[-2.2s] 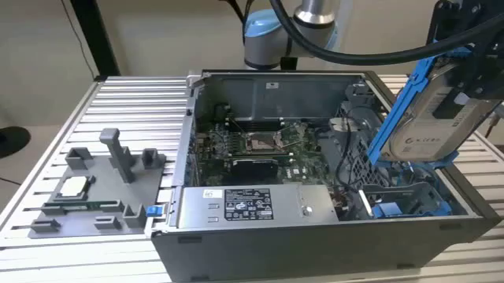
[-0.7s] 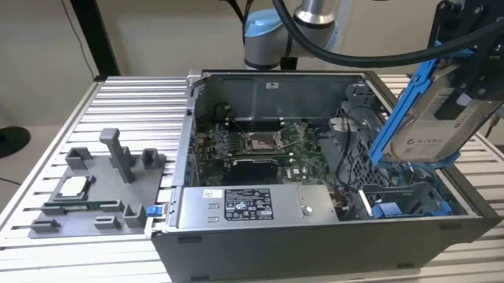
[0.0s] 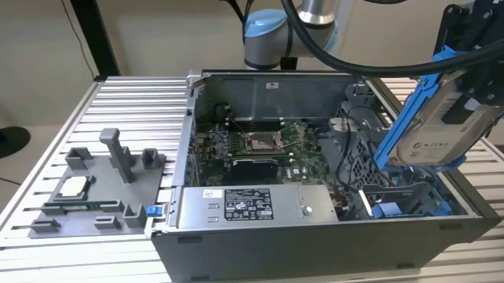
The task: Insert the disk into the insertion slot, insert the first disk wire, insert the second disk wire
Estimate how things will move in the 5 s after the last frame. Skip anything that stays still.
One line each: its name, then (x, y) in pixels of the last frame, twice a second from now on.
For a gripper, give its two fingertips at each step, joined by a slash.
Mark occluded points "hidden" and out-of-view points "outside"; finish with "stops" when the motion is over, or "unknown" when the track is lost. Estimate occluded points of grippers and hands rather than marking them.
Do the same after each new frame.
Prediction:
hard disk in blue caddy: (448, 118) (449, 120) (449, 122) (448, 123) (447, 125) (445, 128) (442, 131) (440, 134) (438, 137) (436, 139) (436, 140)
gripper: (442, 114)/(442, 114) (443, 117)/(443, 117) (443, 118)/(443, 118) (443, 118)/(443, 118) (441, 121)/(441, 121) (439, 124)/(439, 124) (437, 127)/(437, 127) (434, 131)/(434, 131) (432, 133)/(432, 133) (430, 136)/(430, 136) (430, 137)/(430, 137)

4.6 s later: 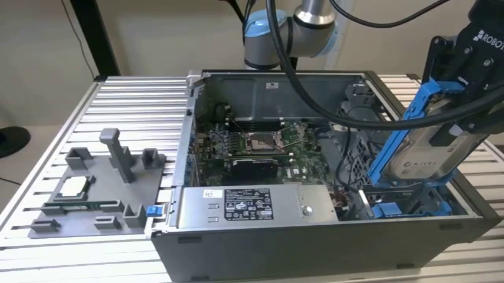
hard disk in blue caddy: (436, 140) (436, 140) (435, 141) (434, 142) (433, 144) (432, 145) (431, 146) (430, 148) stops
gripper: (430, 136)/(430, 136) (430, 137)/(430, 137) (429, 137)/(429, 137) (429, 138)/(429, 138) (427, 140)/(427, 140) (427, 141)/(427, 141) (426, 142)/(426, 142) (424, 144)/(424, 144) (423, 147)/(423, 147) stops

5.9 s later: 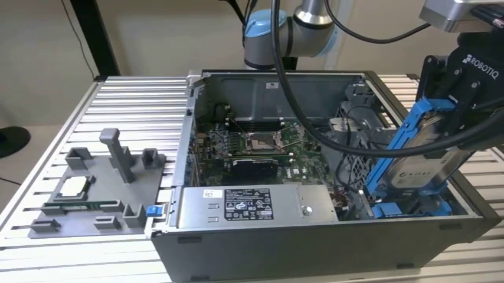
hard disk in blue caddy: (428, 153) (426, 155) (425, 157) (423, 160) (420, 163) (418, 166) (416, 169) (413, 173) (411, 176) (402, 189) (389, 207)
gripper: (424, 149)/(424, 149) (423, 151)/(423, 151) (422, 154)/(422, 154) (419, 157)/(419, 157) (418, 159)/(418, 159) (415, 162)/(415, 162) (412, 166)/(412, 166) (409, 170)/(409, 170) (407, 173)/(407, 173) (407, 173)/(407, 173) (396, 145)/(430, 193)

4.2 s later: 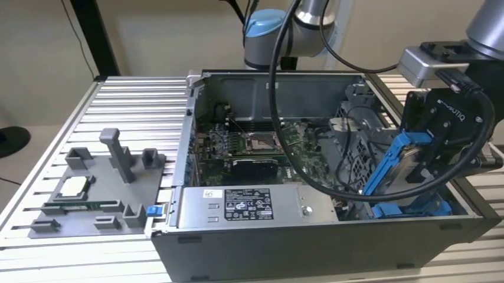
hard disk in blue caddy: (411, 176) (395, 198) (389, 207) stops
gripper: (407, 173)/(407, 173) (396, 145)/(429, 193) (397, 145)/(430, 192) (401, 136)/(437, 184) (404, 131)/(441, 179) (404, 128)/(440, 174) (402, 127)/(436, 172) (401, 127)/(434, 173) stops

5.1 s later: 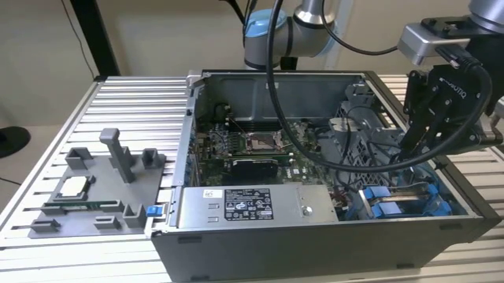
gripper: (399, 125)/(431, 171) (397, 124)/(428, 170) (396, 124)/(426, 170) (404, 150)/(404, 150) (404, 150)/(404, 150) (404, 150)/(404, 150) (404, 150)/(404, 150) (404, 152)/(404, 152) (406, 155)/(406, 155) (409, 159)/(409, 159) (411, 162)/(411, 162)

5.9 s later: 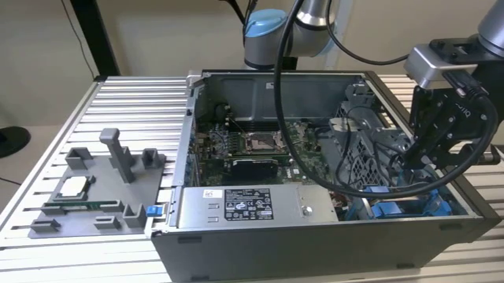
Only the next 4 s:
gripper: (411, 162)/(411, 162) (410, 163)/(410, 163) (410, 164)/(410, 164) (410, 167)/(410, 167) (411, 169)/(411, 169) (412, 172)/(412, 172) (413, 174)/(413, 174) (414, 175)/(414, 175) (414, 177)/(414, 177)

